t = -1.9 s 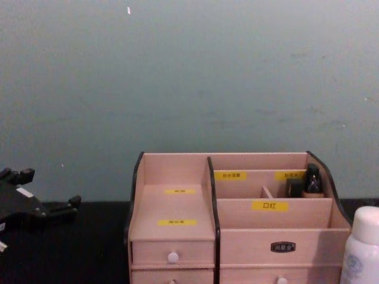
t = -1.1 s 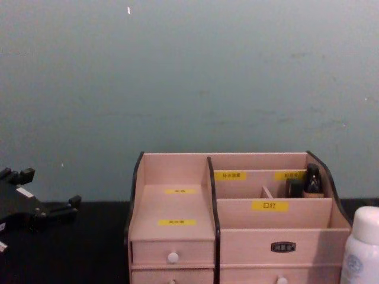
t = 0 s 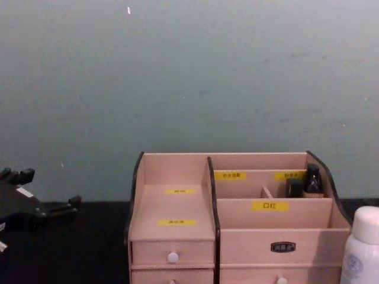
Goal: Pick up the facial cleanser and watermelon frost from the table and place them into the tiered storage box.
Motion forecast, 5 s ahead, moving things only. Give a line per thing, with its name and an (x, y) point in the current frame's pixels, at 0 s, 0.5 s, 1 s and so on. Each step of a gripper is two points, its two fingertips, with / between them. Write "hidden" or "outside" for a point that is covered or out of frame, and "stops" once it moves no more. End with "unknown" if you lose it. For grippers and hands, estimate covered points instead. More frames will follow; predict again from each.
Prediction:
robot's right gripper: (368, 202)/outside outside outside outside (366, 271)/outside (341, 261)/outside (337, 268)/outside (338, 273)/outside (341, 269)/(375, 250) (345, 266)/(371, 252) (347, 264)/(372, 250)

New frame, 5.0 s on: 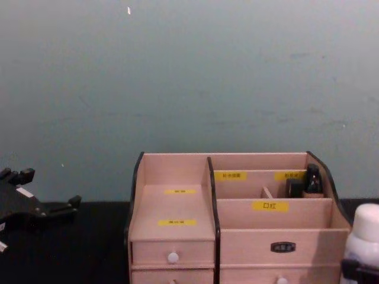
white spray bottle: (364, 275) (365, 207) (335, 146) (291, 129) (268, 132) (261, 138) (254, 145) (252, 158) (250, 171) (249, 179) (246, 180)
robot's right gripper: (347, 264)/(372, 250) (348, 196)/(374, 185) (316, 133)/(341, 126) (272, 120)/(296, 114) (251, 123)/(274, 118) (242, 128)/(265, 122) (240, 136)/(262, 131) (237, 151)/(259, 145) (234, 166)/(256, 159) (234, 172)/(256, 165) (230, 174)/(262, 163)

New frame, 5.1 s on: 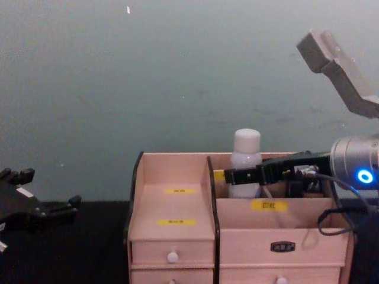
robot's right gripper: (228, 174)/(263, 162) (228, 171)/(264, 159) (245, 150)/(283, 137) (300, 221)/(335, 192) outside/(362, 283) outside outside outside outside outside outside

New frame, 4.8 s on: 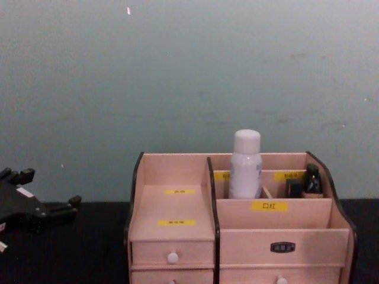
clear cream jar with blue lid: hidden hidden hidden (247, 183) (204, 165) (186, 173) (181, 189) (179, 194) stops
robot's right gripper: outside outside (297, 248)/(320, 218) (233, 167)/(258, 147) (190, 150)/(215, 135) (173, 165)/(197, 151) (169, 178)/(193, 164) (167, 184)/(191, 169) (164, 185)/(195, 166) (163, 185)/(197, 164) (169, 111)/(206, 93)

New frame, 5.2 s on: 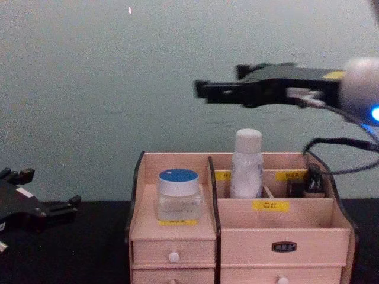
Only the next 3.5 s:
robot's right gripper: (198, 84)/(239, 68) (332, 104)/outside outside outside stops

